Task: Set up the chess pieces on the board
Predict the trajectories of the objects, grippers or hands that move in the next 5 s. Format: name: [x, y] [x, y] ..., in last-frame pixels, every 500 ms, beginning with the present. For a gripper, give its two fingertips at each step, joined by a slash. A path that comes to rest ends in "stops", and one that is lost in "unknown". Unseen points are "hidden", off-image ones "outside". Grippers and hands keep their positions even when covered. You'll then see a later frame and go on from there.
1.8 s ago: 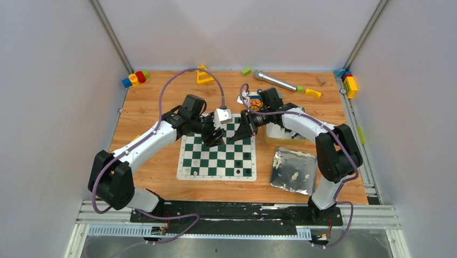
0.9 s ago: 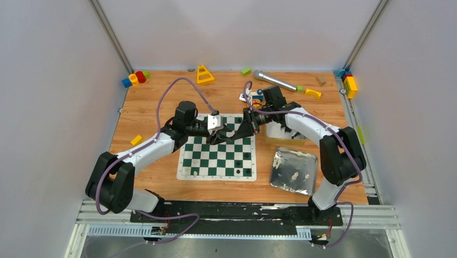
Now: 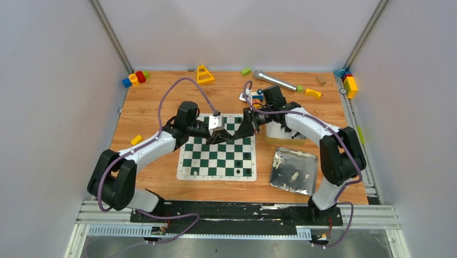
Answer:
robot's left gripper: [232, 138]/[232, 140] [232, 137]/[232, 140] [232, 138]/[232, 138] [227, 133]/[227, 133] [226, 138]/[227, 138] [223, 142]/[223, 142] [226, 143]/[226, 143] [227, 142]/[226, 145] [227, 140]/[228, 145] stops
robot's right gripper: [234, 138]/[234, 137] [234, 138]/[234, 137] [234, 137]/[234, 137] [248, 129]/[250, 125] [278, 121]/[281, 117] stops

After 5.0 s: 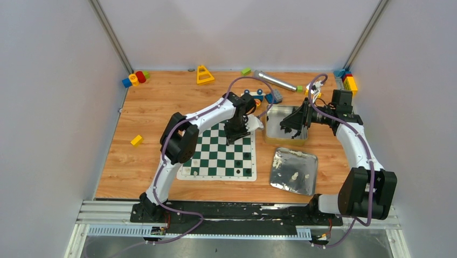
black chess pawn: [228, 143] [228, 143] [233, 136] [238, 132] [238, 131] [239, 131] [240, 128] stops
robot's left gripper: [229, 141]/[230, 144] [229, 144]/[229, 144] [235, 138]/[235, 138] [239, 135]/[239, 135] [240, 134]/[240, 134] [240, 133]/[240, 134] [238, 131]/[240, 135] [234, 115]/[237, 121] [226, 112]/[229, 119] [217, 111]/[221, 117] [214, 109]/[217, 115]
robot's right gripper: [280, 123]/[283, 119] [280, 123]/[282, 120] [280, 123]/[282, 120] [280, 123]/[282, 120] [280, 123]/[282, 120] [280, 123]/[282, 120] [281, 122]/[284, 119] [276, 120]/[283, 117] [273, 122]/[279, 117] [269, 123]/[273, 117] [268, 121]/[271, 114]

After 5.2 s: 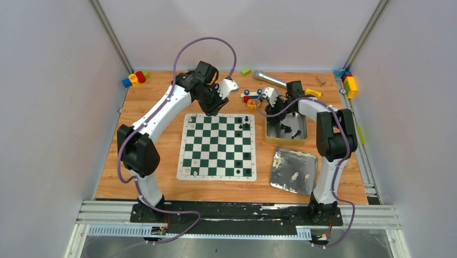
black chess pawn: [268, 118] hidden [268, 115] [267, 115] hidden hidden hidden hidden [239, 142] stops
robot's left gripper: [214, 109]/[217, 115] [212, 108]/[216, 114] [212, 109]/[215, 115] [207, 106]/[212, 114] [193, 101]/[207, 114] [185, 100]/[201, 112] [184, 102]/[200, 115] [184, 101]/[200, 114] [184, 101]/[200, 114] [184, 102]/[200, 115] [180, 100]/[197, 112]
robot's right gripper: [267, 120]/[270, 114] [266, 118]/[267, 115] [267, 116]/[267, 115] [272, 113]/[272, 112] [243, 132]/[244, 130] [239, 146]/[240, 145] [237, 141]/[238, 140] [237, 142]/[238, 141] [237, 144]/[239, 139] [234, 127]/[238, 120] [235, 118]/[239, 113]

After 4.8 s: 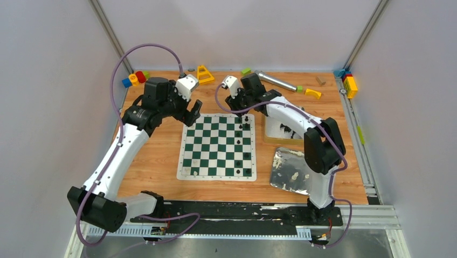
white chess pawn: hidden hidden [192, 119] [192, 119] [193, 118] [193, 117] hidden hidden hidden [224, 149] [225, 149]
robot's left gripper: [183, 101]/[199, 114] [179, 100]/[195, 112] [191, 104]/[199, 113] [194, 113]/[197, 121] [195, 112]/[197, 119] [195, 113]/[196, 116] [199, 115]/[199, 117] [212, 127]/[212, 128] [227, 141]/[228, 143] [223, 142]/[228, 151] [199, 129]/[206, 140]
robot's right gripper: [232, 112]/[237, 107] [236, 119]/[240, 114] [245, 119]/[250, 114] [247, 124]/[251, 119] [247, 124]/[251, 120] [247, 126]/[251, 121] [249, 125]/[253, 121] [256, 123]/[261, 120] [269, 123]/[274, 120] [267, 126]/[271, 122] [243, 139]/[247, 132]

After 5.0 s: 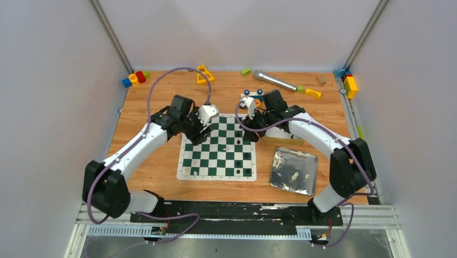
white chess pawn: [225, 149] [225, 149] [225, 149] [225, 149] [224, 148] [223, 146] [227, 134] [228, 130] [227, 131] hidden hidden
robot's left gripper: [199, 129]/[207, 140] [183, 123]/[194, 136] [182, 124]/[193, 137] [181, 124]/[192, 137] [181, 125]/[192, 138] [179, 124]/[191, 137] [191, 121]/[200, 132] [218, 124]/[219, 136] [225, 126]/[224, 135] [227, 127]/[226, 133] [227, 131]/[227, 131]
robot's right gripper: [244, 139]/[248, 132] [229, 149]/[230, 139] [229, 152]/[229, 143] [228, 152]/[228, 144] [227, 150]/[227, 145] [227, 149]/[227, 147] [228, 135]/[229, 133] [229, 130]/[229, 128] stops

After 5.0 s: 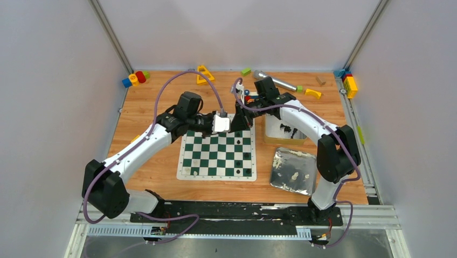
robot's left gripper: [227, 131]/[227, 131] [217, 137]/[217, 137] [200, 150]/[200, 150] [196, 156]/[196, 156] [195, 156]/[196, 156] [196, 153]/[196, 155] [195, 144]/[199, 155] [193, 124]/[199, 139] stops
robot's right gripper: [228, 131]/[228, 130] [235, 127]/[238, 121] [250, 127]/[253, 121] [251, 129]/[254, 123] [251, 129]/[254, 123] [251, 129]/[254, 123] [258, 125]/[264, 119] [275, 127]/[285, 121] [281, 128]/[288, 122] [285, 127]/[288, 124] [282, 124]/[284, 123]

